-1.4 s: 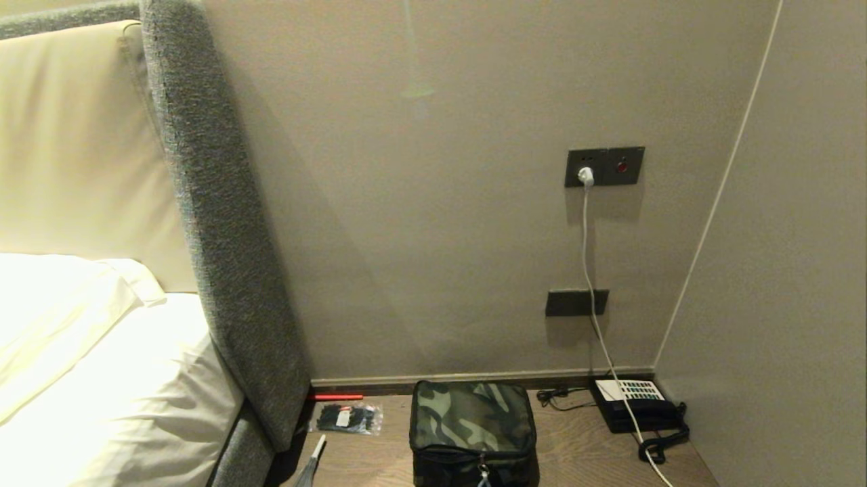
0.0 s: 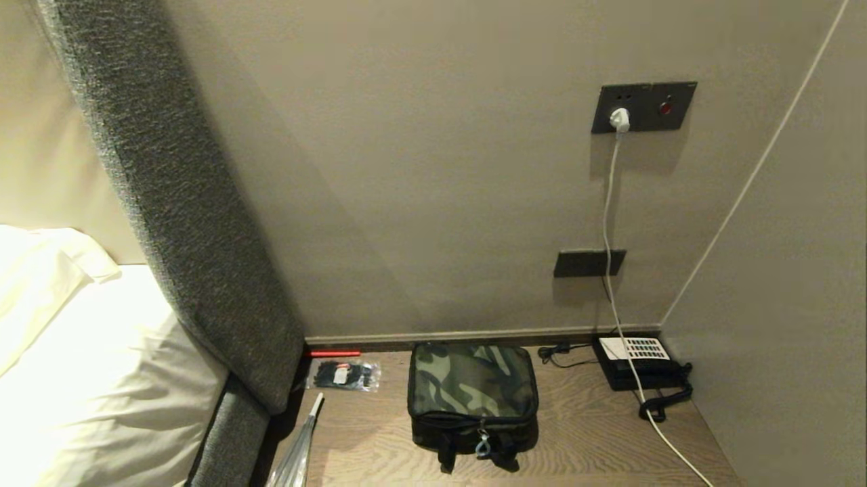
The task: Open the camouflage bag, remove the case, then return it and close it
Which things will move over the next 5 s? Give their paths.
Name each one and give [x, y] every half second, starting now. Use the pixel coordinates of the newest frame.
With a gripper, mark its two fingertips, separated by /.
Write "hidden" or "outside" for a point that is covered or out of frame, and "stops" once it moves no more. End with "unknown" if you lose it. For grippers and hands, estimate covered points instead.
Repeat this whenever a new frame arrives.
camouflage bag: [473, 398] [473, 379] [474, 361] [475, 342] [477, 324] [478, 305] [481, 290] [483, 277] stops

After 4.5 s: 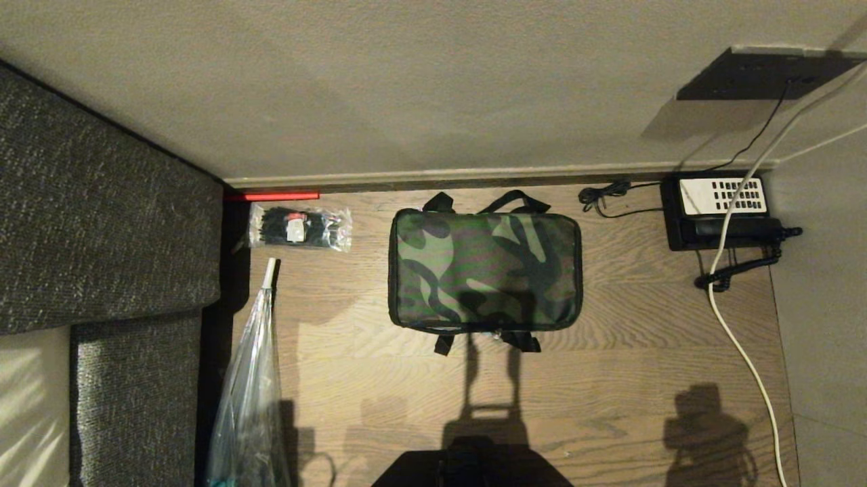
robot's right gripper: outside outside [664, 377]/[665, 377] [537, 367]/[549, 364] [490, 366]/[526, 352] [469, 361]/[512, 345] [458, 348]/[503, 336] [467, 348]/[494, 340] [481, 348]/[483, 347] [487, 350]/[488, 349] [497, 351]/[499, 350]

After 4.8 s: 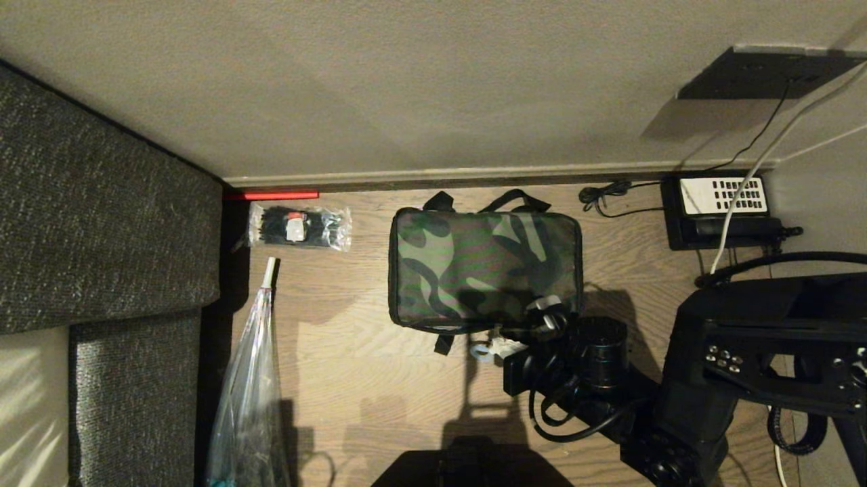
robot's right gripper: [492, 350]/[494, 349] [507, 350]/[508, 350] [525, 344]/[526, 344] [540, 341]/[541, 340] [548, 336]/[549, 336] [565, 341]/[566, 341] [582, 333]/[583, 333] [597, 327]/[598, 327] [602, 318]/[604, 318] stops

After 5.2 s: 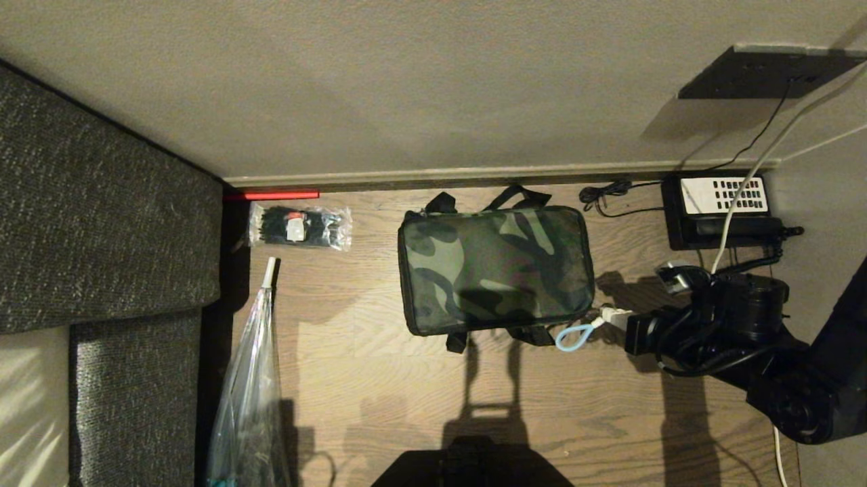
camouflage bag: [496, 269] [497, 268] [499, 265] [492, 265] [486, 265] [476, 266] stops
robot's right gripper: [604, 316]/[606, 315] [601, 303]/[602, 303] [601, 298]/[603, 297] [578, 314]/[579, 313] [568, 309]/[569, 309] [540, 317]/[541, 317] [541, 322]/[543, 322] [557, 323]/[558, 322] [565, 325]/[566, 324] [568, 331]/[569, 330] [579, 313]/[580, 313]

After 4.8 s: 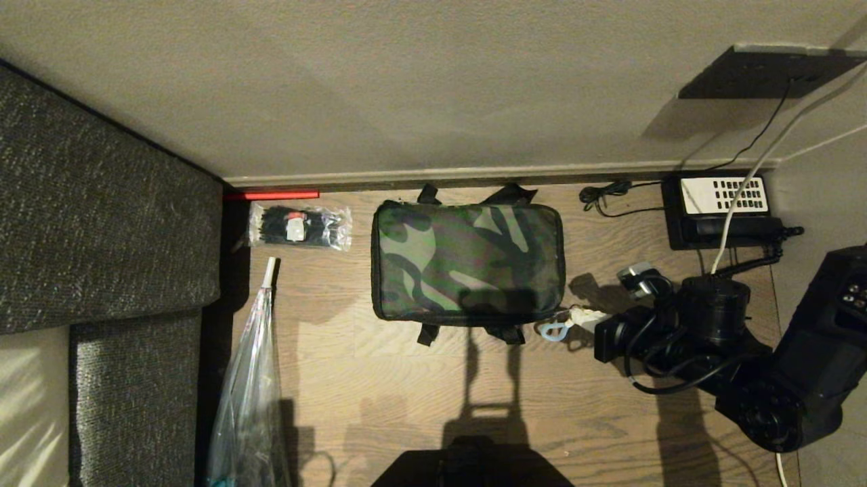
robot's right gripper: [572, 319]/[573, 318] [581, 312]/[582, 311] [571, 324]/[587, 315] [560, 323]/[590, 305] [552, 304]/[588, 284] [540, 323]/[580, 301] [537, 319]/[575, 300] [565, 336]/[595, 310] [561, 355]/[588, 315] [540, 354]/[566, 312] [529, 342]/[555, 303]

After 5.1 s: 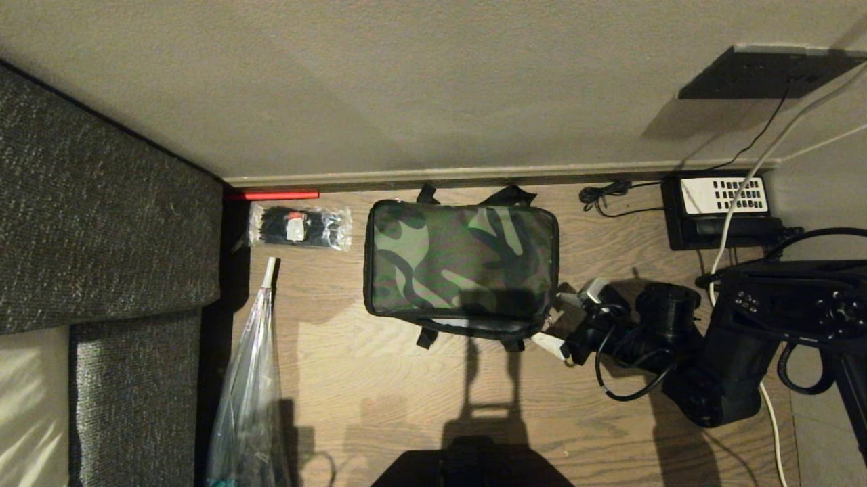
robot's right gripper: [528, 341]/[555, 302] [532, 327]/[548, 305] [542, 317]/[543, 316] [547, 317]/[548, 316] [550, 308]/[551, 306] [557, 301]/[558, 300] [564, 293]/[565, 292] [563, 305]/[564, 303] [533, 331]/[534, 330] [527, 350]/[528, 349] [523, 362]/[524, 361]

